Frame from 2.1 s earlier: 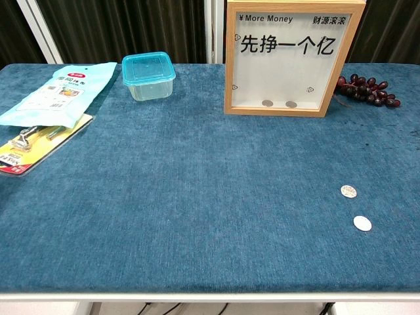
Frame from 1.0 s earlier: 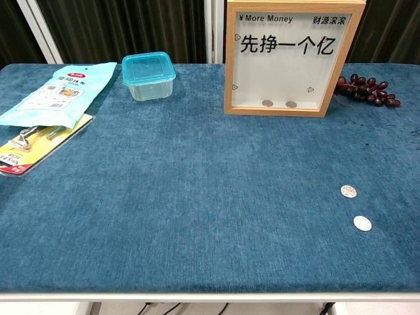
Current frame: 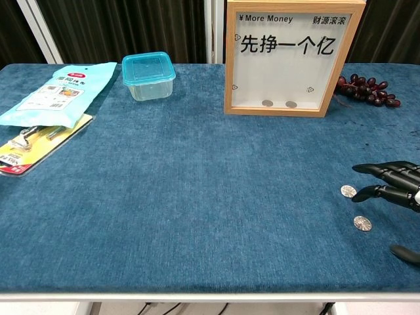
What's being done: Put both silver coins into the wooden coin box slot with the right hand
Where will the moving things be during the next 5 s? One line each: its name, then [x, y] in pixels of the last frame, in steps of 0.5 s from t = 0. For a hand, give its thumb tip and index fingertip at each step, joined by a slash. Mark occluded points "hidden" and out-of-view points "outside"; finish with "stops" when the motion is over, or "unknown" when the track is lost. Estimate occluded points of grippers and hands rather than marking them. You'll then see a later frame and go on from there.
right robot hand: [392, 249]/[353, 199] [380, 242]/[352, 212] [381, 239]/[357, 217] [380, 237]/[359, 220] [379, 234]/[358, 220] [376, 232]/[356, 219] [369, 227]/[355, 219] [366, 226]/[354, 219] [364, 226]/[344, 209] [362, 224]/[352, 215] [362, 219]/[361, 214]

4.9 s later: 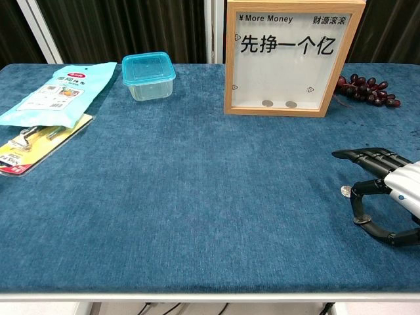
silver coin: [362, 219] [368, 205] [411, 81] hidden hidden hidden hidden hidden [253, 96] [238, 95] [238, 95]
right robot hand: [361, 222]/[360, 217] [367, 207]/[366, 203] [413, 84]/[408, 77] outside outside outside [306, 0]/[303, 0] [306, 0]/[302, 0] [306, 0]/[301, 0] outside [411, 194]/[364, 125]

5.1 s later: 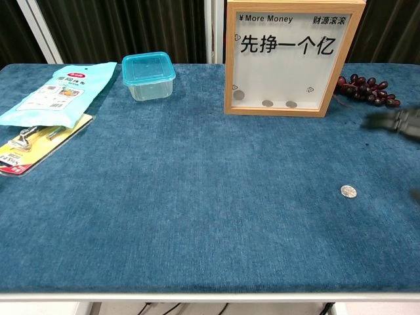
silver coin: [348, 192] [348, 192] [348, 192] [348, 192] [348, 192] [349, 192] [351, 192] [356, 194] [361, 196] stops
right robot hand: [411, 194]/[364, 125] [385, 218]/[349, 168] [370, 213]/[342, 179] [366, 207]/[341, 181] [364, 205]/[343, 185] [363, 203]/[345, 187] [363, 202]/[346, 189] [362, 201]/[351, 192] [361, 199]/[355, 193] [361, 199]/[348, 185] [360, 198]/[347, 183]

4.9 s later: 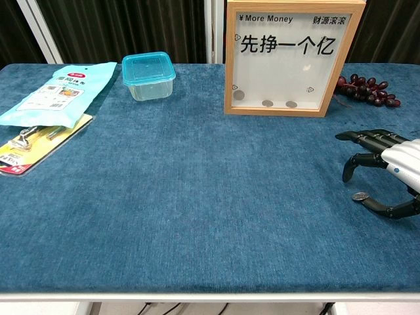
silver coin: [360, 196] [358, 194] [363, 171] [392, 12] hidden hidden hidden hidden hidden hidden hidden
right robot hand: [360, 199]/[345, 180] [359, 196]/[355, 193] [366, 173]/[361, 168] [395, 16]/[388, 9] outside outside outside [320, 0]/[315, 0] [317, 1]/[313, 0] [315, 2]/[312, 0] [314, 3]/[312, 0]

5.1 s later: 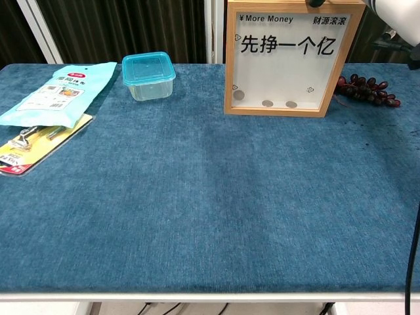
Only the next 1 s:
silver coin: hidden [283, 88] [282, 104]

